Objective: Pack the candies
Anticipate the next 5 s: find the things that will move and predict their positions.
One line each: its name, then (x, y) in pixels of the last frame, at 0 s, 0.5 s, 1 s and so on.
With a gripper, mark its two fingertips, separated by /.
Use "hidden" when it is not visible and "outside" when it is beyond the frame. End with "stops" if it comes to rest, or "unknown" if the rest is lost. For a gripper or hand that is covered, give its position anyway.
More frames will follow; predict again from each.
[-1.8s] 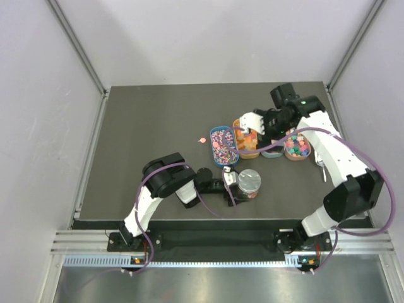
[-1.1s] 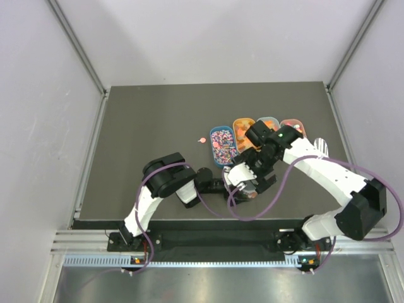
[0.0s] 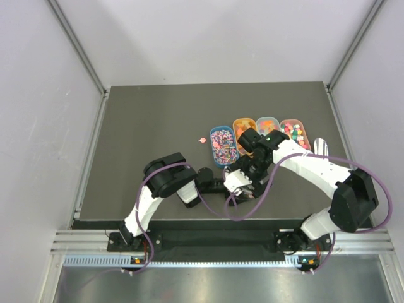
robot's right gripper: (259, 190)/(241, 173) (256, 189)/(243, 173) (251, 190)/(246, 171) (248, 191)/(248, 171) (246, 191)/(248, 171) (246, 191)/(248, 170) (243, 202)/(239, 179) (246, 203)/(240, 180) (245, 194)/(243, 172) (248, 195)/(245, 173) (252, 190)/(249, 168)

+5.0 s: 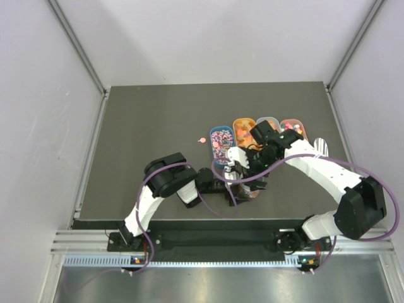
clear candy jar: (249, 186) (249, 186) (249, 186) (249, 185) (247, 184) (243, 184) (241, 186) (241, 186) (241, 186) (243, 185) (244, 184)
round silver lid: (252, 176) (253, 172) (254, 170) (254, 169) (253, 169) (253, 169) (253, 169) (253, 169) (253, 169) (254, 168) (260, 147)
robot's left gripper: (247, 180)/(250, 198) (247, 180)/(250, 198) (247, 180)/(250, 198) (247, 179)/(250, 197) (244, 179)/(248, 197) (237, 182)/(242, 200) stops
robot's right gripper: (251, 189)/(248, 168) (253, 189)/(249, 169) (255, 187)/(251, 165) (256, 183)/(254, 161) (258, 158)/(261, 139) (270, 171)/(270, 153) (265, 174)/(260, 158) (261, 181)/(254, 169) (259, 180)/(257, 176) (258, 177)/(258, 177) (269, 151)/(269, 151)

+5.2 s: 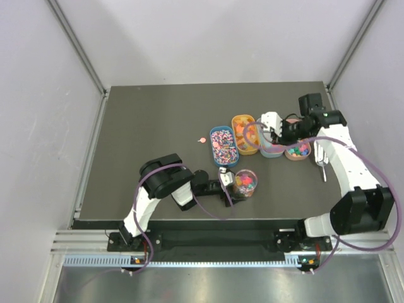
round silver lid: (263, 134) (263, 132) (262, 134) (256, 150) (249, 166) (246, 177) stops
robot's right gripper: (273, 143)/(273, 142) (270, 146)/(270, 145) (263, 128)/(263, 128) (242, 166)/(242, 166) (242, 182)/(242, 182) (248, 175)/(248, 175) (254, 167)/(254, 167) (257, 171)/(257, 171) (257, 172)/(257, 171) (257, 175)/(258, 171) (267, 165)/(269, 157)

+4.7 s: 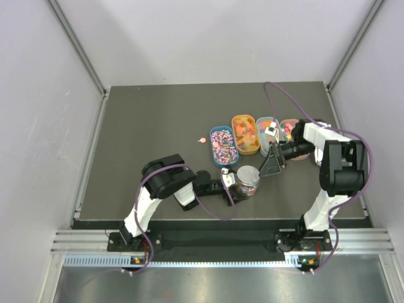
robot's right gripper: (259, 175)/(260, 170) (274, 148)/(282, 131) (251, 133)/(253, 116) (249, 153)/(249, 142) (248, 161)/(249, 151) (249, 164)/(250, 155) (251, 165)/(251, 155) (251, 167)/(251, 157) (251, 167)/(252, 157) (257, 154)/(260, 144) (259, 167)/(259, 156)

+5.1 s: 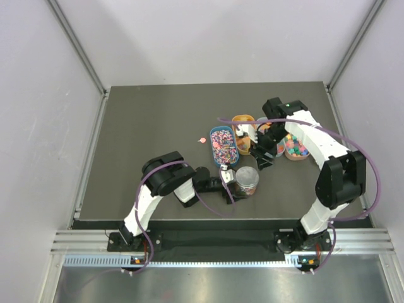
robot's right gripper: (258, 169)/(258, 157) (255, 176)/(255, 164) (256, 179)/(255, 166) (251, 168)/(250, 154) (243, 172)/(241, 159) (239, 171)/(237, 158) (237, 172)/(236, 160) (247, 160)/(246, 140) (260, 165)/(246, 145) (253, 174)/(235, 158) (255, 182)/(238, 166)

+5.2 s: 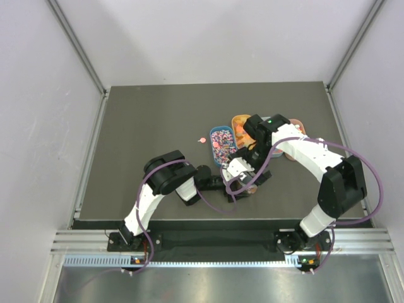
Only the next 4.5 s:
robot's right gripper: (256, 184)/(239, 168) (257, 185)/(240, 168) (255, 185)/(241, 170) (254, 185)/(243, 169) (252, 186)/(245, 168) (247, 186)/(247, 169) (243, 188)/(246, 169) (254, 188)/(250, 166) (269, 184)/(254, 166) (266, 179)/(250, 162)

